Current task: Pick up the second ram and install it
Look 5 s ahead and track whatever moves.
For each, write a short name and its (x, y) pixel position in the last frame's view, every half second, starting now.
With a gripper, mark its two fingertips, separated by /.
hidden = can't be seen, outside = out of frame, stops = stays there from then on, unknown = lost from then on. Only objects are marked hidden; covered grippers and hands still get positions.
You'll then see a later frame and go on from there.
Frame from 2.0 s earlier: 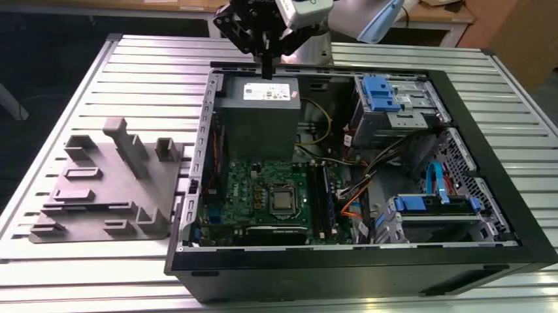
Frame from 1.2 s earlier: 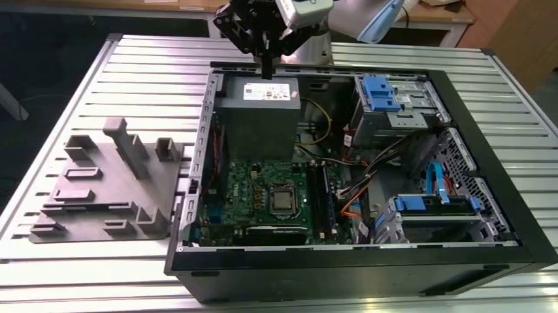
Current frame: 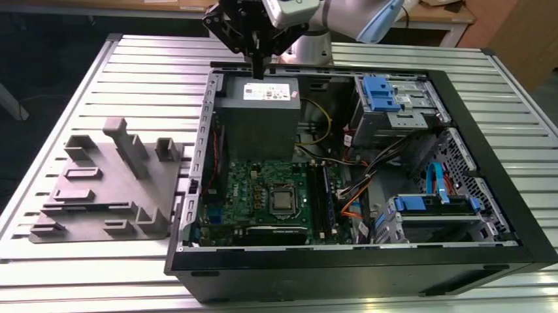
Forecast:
gripper: (258, 83)/(258, 83) (254, 83)/(254, 83) (248, 83)/(248, 83) (242, 83)/(242, 83) (238, 83)/(238, 83) (233, 83)/(233, 83) (228, 83)/(228, 83) (223, 83)/(223, 83) (216, 83)/(216, 83) (210, 83)/(210, 83) (203, 83)/(203, 83)

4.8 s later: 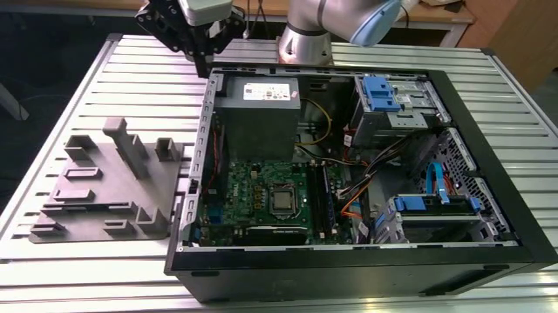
gripper: (206, 83)/(206, 83) (200, 83)/(200, 83) (194, 83)/(194, 83) (189, 83)/(189, 83) (183, 83)/(183, 83) (176, 83)/(176, 83) (168, 83)/(168, 83) (161, 83)/(161, 83) (153, 84)/(153, 84) (148, 85)/(148, 85) (143, 87)/(143, 87)

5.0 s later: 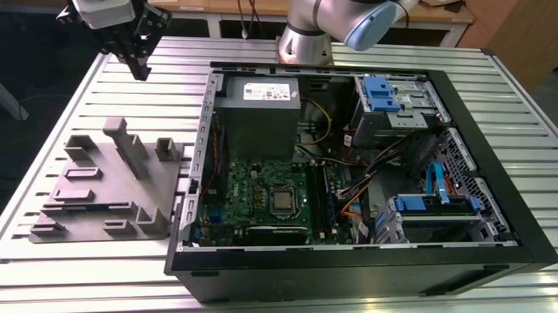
gripper: (143, 87)/(143, 87) (138, 90)/(138, 90) (133, 94)/(133, 94) (128, 97)/(128, 97) (121, 100)/(121, 100) (114, 103)/(114, 103) (107, 105)/(107, 105) (100, 108)/(100, 108) (93, 110)/(93, 110) (87, 112)/(87, 112) (80, 114)/(80, 114)

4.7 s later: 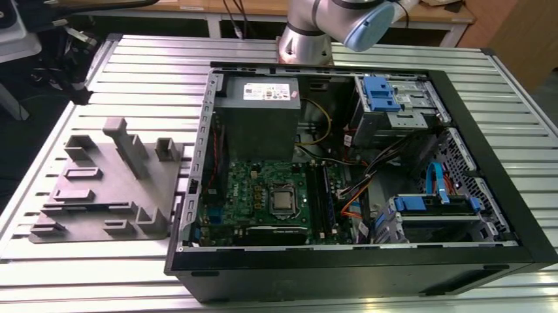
gripper: (84, 113)/(84, 113) (77, 115)/(77, 115) (72, 117)/(72, 117) (66, 119)/(66, 119) (61, 121)/(61, 121) (55, 123)/(55, 123) (49, 125)/(49, 125) (44, 128)/(44, 128) (38, 130)/(38, 130) stops

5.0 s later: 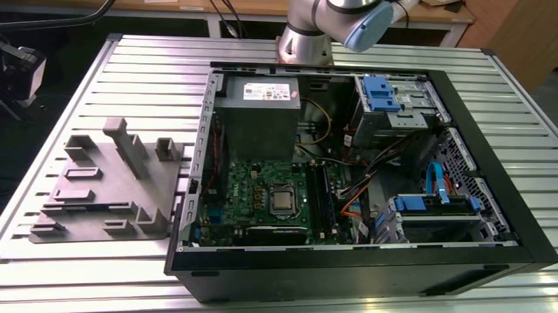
gripper: (38, 130)/(38, 130) (38, 132)/(38, 132) (39, 132)/(39, 132) (39, 133)/(39, 133) (38, 134)/(38, 134) (37, 135)/(37, 135) (37, 137)/(37, 137) (40, 142)/(40, 142) (44, 147)/(44, 147) (47, 153)/(47, 153) (49, 160)/(49, 160)

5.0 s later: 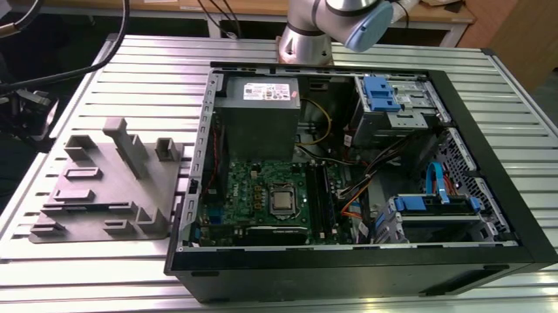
gripper: (49, 160)/(49, 160) (53, 165)/(53, 165) (56, 170)/(56, 170) (59, 175)/(59, 175) stops

